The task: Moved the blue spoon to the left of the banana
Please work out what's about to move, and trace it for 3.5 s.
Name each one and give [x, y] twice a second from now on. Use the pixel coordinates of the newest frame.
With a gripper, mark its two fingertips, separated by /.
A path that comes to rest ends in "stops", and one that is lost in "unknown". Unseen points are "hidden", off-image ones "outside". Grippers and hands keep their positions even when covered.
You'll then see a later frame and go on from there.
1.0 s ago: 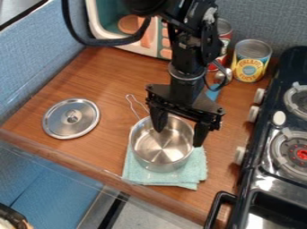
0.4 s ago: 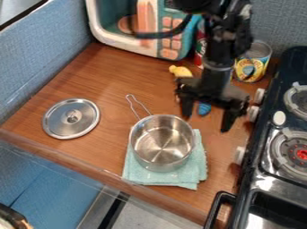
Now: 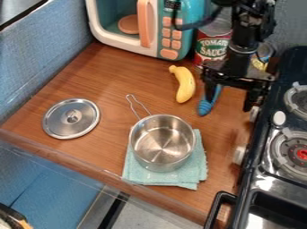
blue-handled spoon: [214, 93] [214, 93] [214, 93] [214, 90] [212, 75] [192, 73] [158, 81] [130, 87]
black robot gripper: [209, 101]/[247, 111] [200, 89]/[233, 97] [199, 94]/[227, 101] [200, 98]/[223, 103] [201, 82]/[220, 86] [180, 80]/[197, 83] [145, 87]/[161, 89] [117, 92]/[132, 95]

